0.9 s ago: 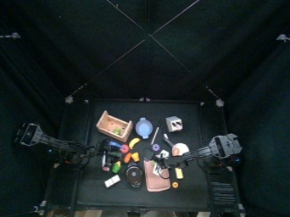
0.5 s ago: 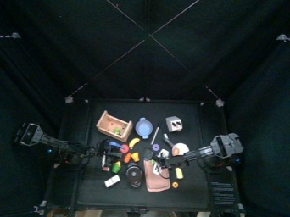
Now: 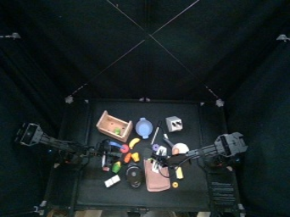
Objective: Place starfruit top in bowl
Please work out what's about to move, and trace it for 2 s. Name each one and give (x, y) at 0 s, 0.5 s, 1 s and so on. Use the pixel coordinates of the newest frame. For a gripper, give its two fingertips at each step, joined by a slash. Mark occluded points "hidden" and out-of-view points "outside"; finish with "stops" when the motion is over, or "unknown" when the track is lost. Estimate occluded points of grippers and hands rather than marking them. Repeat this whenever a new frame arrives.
green starfruit top: (152, 160) hidden hidden hidden (145, 130)
right gripper: (151, 161)/(153, 157) (146, 135)/(149, 131) (145, 134)/(148, 130) (144, 133)/(147, 129) (143, 131)/(146, 128)

